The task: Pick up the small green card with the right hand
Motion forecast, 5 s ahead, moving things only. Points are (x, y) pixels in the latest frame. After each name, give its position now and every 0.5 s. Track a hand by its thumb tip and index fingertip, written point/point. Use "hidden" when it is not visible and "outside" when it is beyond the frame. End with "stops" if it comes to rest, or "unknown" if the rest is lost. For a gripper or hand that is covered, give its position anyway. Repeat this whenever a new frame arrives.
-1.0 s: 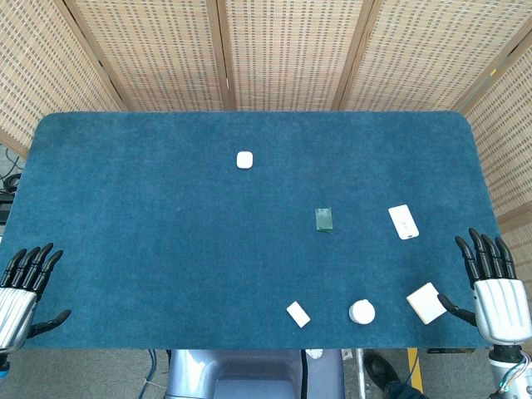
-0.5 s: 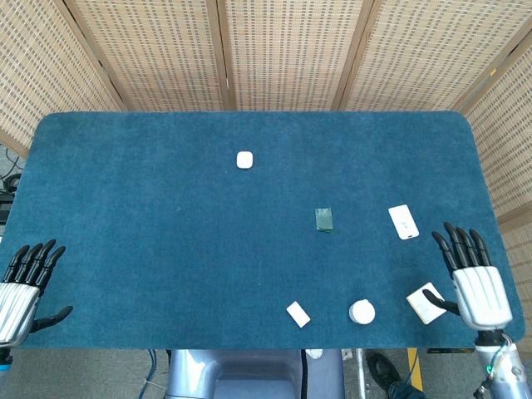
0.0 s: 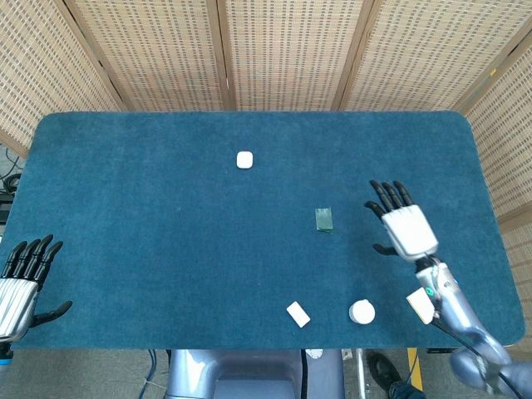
small green card: (324, 219) (324, 219) hidden hidden (324, 219) (324, 219) (324, 219) (324, 219) (323, 218) (323, 217) (329, 186)
left robot hand: (72, 303)/(62, 242) (69, 297)/(58, 235) (68, 295)/(56, 234) stops
right robot hand: (374, 246)/(366, 204) (335, 235)/(323, 200) (322, 234)/(310, 204) (325, 233)/(313, 203) (326, 224)/(317, 193) (327, 230)/(316, 198) (326, 233)/(318, 209) (325, 228)/(320, 208) (321, 223)/(321, 211) (319, 221)/(321, 211) (335, 188)/(332, 180)

